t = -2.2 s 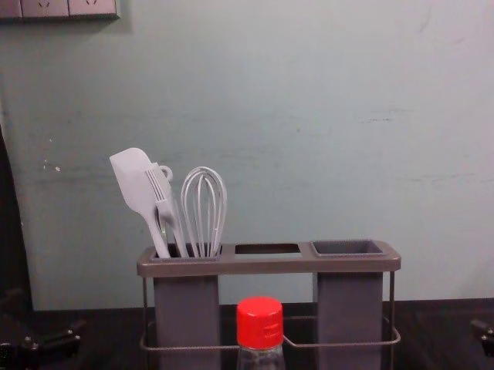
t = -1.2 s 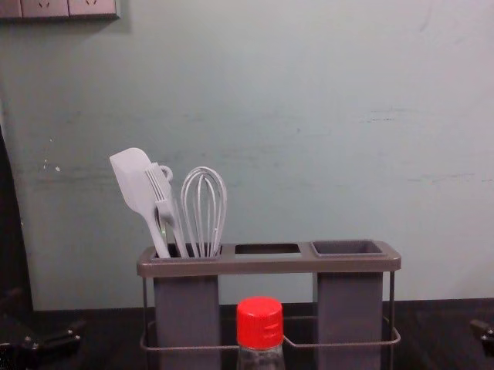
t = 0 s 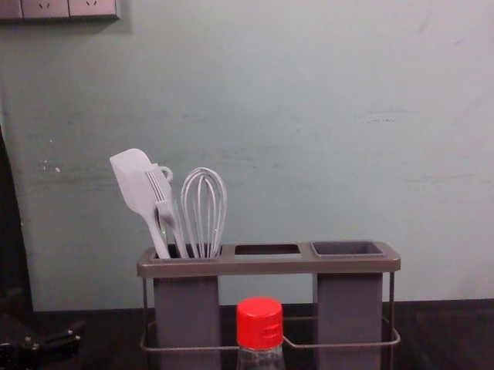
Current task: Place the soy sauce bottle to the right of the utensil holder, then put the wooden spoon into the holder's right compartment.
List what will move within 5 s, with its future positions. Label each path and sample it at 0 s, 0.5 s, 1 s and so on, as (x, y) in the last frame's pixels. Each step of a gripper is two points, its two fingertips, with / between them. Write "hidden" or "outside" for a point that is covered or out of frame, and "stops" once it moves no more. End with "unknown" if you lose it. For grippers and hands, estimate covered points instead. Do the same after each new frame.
soy sauce bottle with red cap: (261, 368) (261, 368) (261, 368) (261, 368) (261, 368) (262, 366) (281, 347) (367, 324) (477, 320) (477, 309) (447, 309)
robot's right gripper: outside outside outside/(383, 331) (221, 355)/(302, 306) (209, 342)/(286, 302) (228, 328)/(269, 307) (242, 283)/(273, 270) (342, 218)/(370, 208) (471, 238)/outside (474, 228)/(492, 221) (427, 238)/(446, 233)

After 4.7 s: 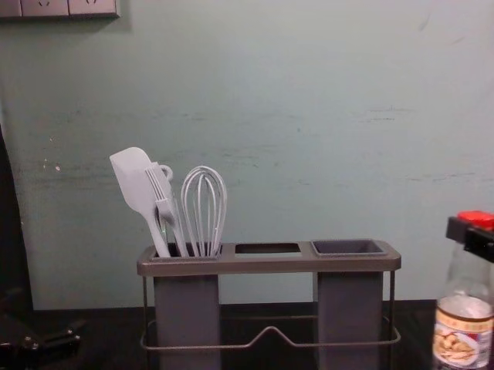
soy sauce bottle with red cap: (466, 304) (435, 313) (426, 318) (424, 318) stops
robot's right gripper: (454, 228)/(473, 222) (421, 242)/(440, 237) (414, 247)/(433, 243) (414, 224)/(454, 215) (399, 212)/(456, 195) (336, 319)/(401, 286) outside/(374, 341) outside/(375, 337) outside outside outside

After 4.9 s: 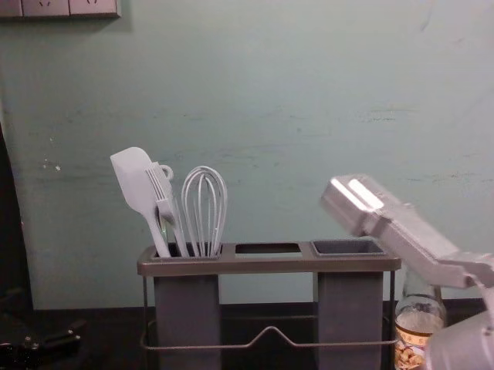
wooden spoon: hidden hidden hidden hidden hidden (367, 368) (411, 312) (448, 266) (453, 261) (430, 207) (390, 156)
robot's right gripper: outside outside outside outside outside outside/(331, 360) (321, 279)/(378, 252) (367, 197)/(426, 179) (366, 196)/(425, 177) (355, 144)/(413, 129) (307, 74)/(356, 65)

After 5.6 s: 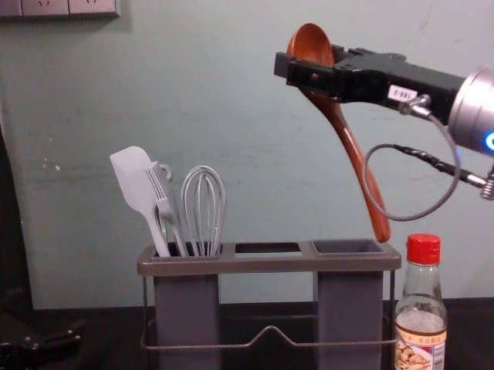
wooden spoon: (340, 123) (323, 125) (325, 156) (334, 196) (338, 218) (332, 246) (328, 257) stops
robot's right gripper: (280, 64)/(324, 54) (274, 61)/(320, 56) (280, 87)/(328, 82) (293, 131)/(339, 126) (300, 155)/(346, 149) (299, 160)/(351, 153) (301, 152)/(356, 146) (353, 31)/(411, 22) (446, 27)/outside (472, 205)/outside (461, 277)/outside

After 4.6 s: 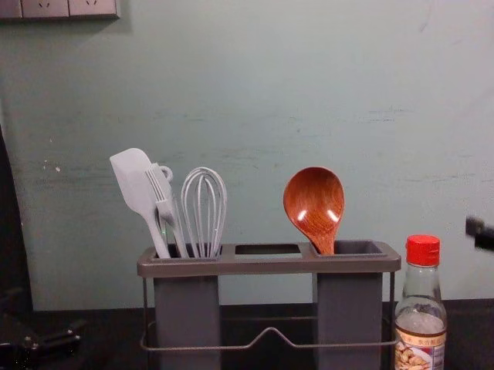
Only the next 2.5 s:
robot's right gripper: (470, 224)/outside (458, 277)/outside (447, 280)/outside stops

